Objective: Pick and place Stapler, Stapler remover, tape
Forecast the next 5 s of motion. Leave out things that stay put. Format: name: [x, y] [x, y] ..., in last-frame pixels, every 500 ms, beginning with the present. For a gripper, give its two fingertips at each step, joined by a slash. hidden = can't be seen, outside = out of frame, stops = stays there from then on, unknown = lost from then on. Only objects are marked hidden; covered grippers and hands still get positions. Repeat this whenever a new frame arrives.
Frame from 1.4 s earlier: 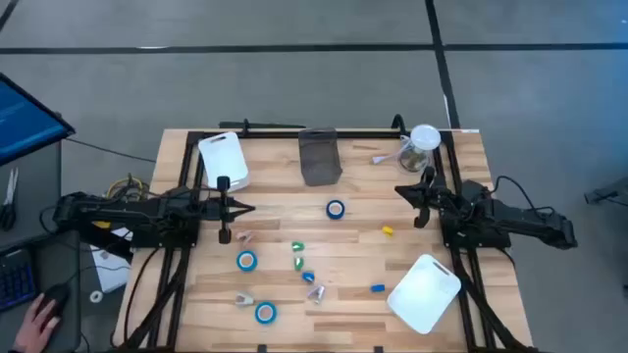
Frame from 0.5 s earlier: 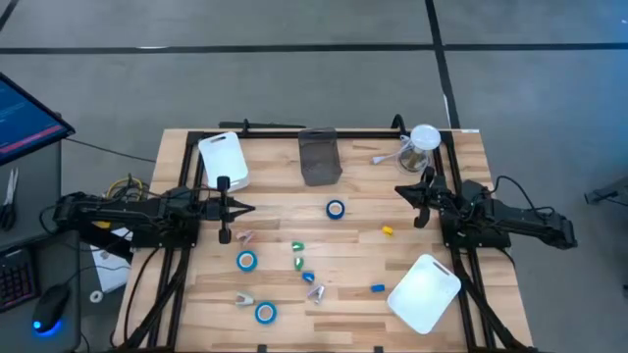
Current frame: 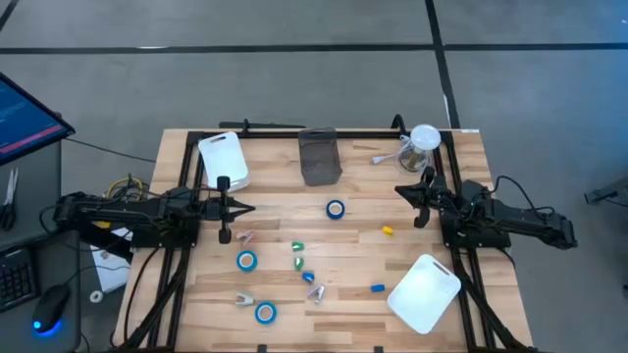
robot's left gripper: [256, 209]/[256, 209] [256, 209]/[256, 209] [256, 209]/[256, 209] [256, 209]/[256, 209] [256, 209]/[256, 209] [255, 208]/[255, 208] [254, 186]/[254, 186] [262, 181]/[262, 181] stops
robot's right gripper: [395, 187]/[395, 187] [395, 187]/[395, 187] [395, 187]/[395, 187] [395, 187]/[395, 187] [395, 187]/[395, 187] [395, 187]/[395, 187] [404, 179]/[404, 179] [388, 189]/[388, 189] [368, 194]/[368, 194] [349, 208]/[349, 206] [338, 223]/[338, 213]

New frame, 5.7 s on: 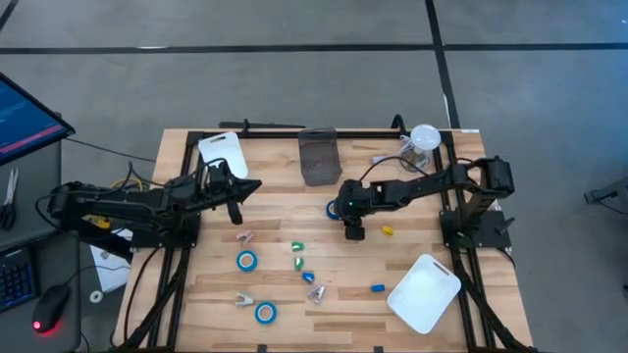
dark blue tape roll: [336, 209] [336, 209] [341, 207] [346, 190] [378, 205] [394, 229] [415, 266] [432, 287] hidden hidden hidden
robot's right gripper: [339, 219]/[339, 210] [338, 220]/[338, 213] [339, 217]/[339, 215] [344, 197]/[344, 195] [375, 212]/[375, 211] [390, 237]/[391, 236] [411, 274]/[412, 273] [427, 295]/[428, 294] [419, 301]/[420, 299] [413, 300]/[414, 299] [411, 306]/[416, 295]

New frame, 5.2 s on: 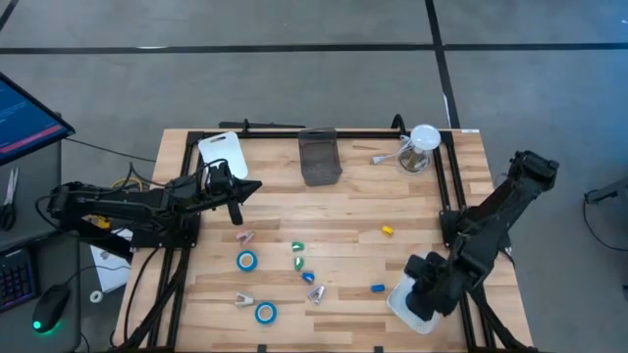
small yellow stapler: [388, 230] [388, 230] [388, 230] hidden hidden hidden [374, 227] hidden hidden hidden hidden
robot's right gripper: [409, 297]/[412, 288] [399, 256]/[402, 251] [394, 226]/[398, 222] [395, 229]/[401, 223] [387, 236]/[392, 229] [382, 237]/[386, 232] [376, 236]/[376, 230] [374, 231]/[370, 224] [375, 230]/[370, 222] [375, 233]/[370, 225] [373, 232]/[370, 228]

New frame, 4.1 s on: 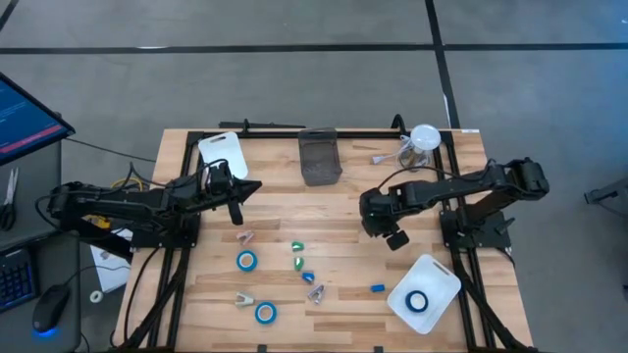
small yellow stapler: hidden hidden hidden hidden hidden [314, 158] [315, 159] [321, 163] [323, 166] [323, 168] hidden
robot's right gripper: [375, 231]/[370, 222] [375, 234]/[370, 226] [373, 232]/[370, 228] [360, 222]/[359, 219] [336, 173]/[336, 169] [319, 158]/[319, 155] [319, 162]/[319, 159] [327, 166]/[328, 163] stops

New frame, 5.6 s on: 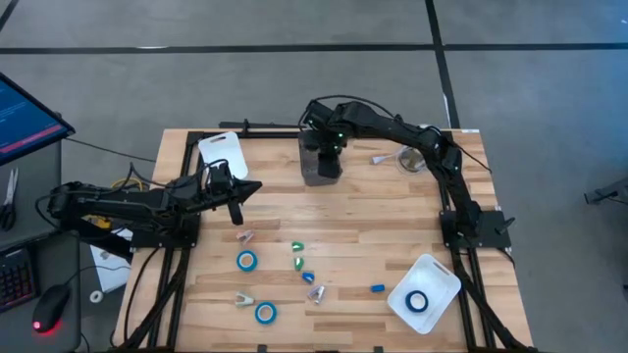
robot's left gripper: [262, 184]/[262, 184] [264, 192]/[264, 192] [266, 204]/[266, 204] [253, 210]/[253, 210] [246, 232]/[246, 232] [244, 237]/[245, 238] [247, 234]/[251, 237] [248, 226]/[252, 229] [248, 230]/[252, 234] [238, 229]/[240, 231] [249, 226]/[249, 226]
robot's right gripper: [320, 163]/[320, 159] [325, 156]/[325, 155] [349, 175]/[349, 175] [359, 185]/[359, 185] [364, 183]/[364, 183] [364, 178]/[364, 178] stops

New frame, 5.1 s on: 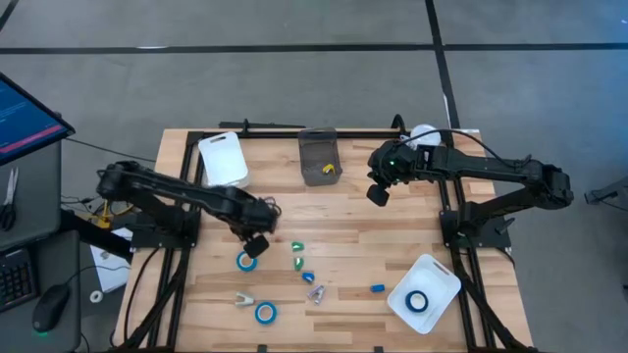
robot's left gripper: [248, 233]/[248, 233] [254, 231]/[254, 231] [245, 228]/[250, 237] [243, 230]/[250, 241] [244, 233]/[250, 243] [248, 235]/[251, 241] [248, 236]/[251, 240] [248, 227]/[251, 232] [244, 202]/[247, 207] [228, 166]/[232, 170] [223, 148]/[227, 150]

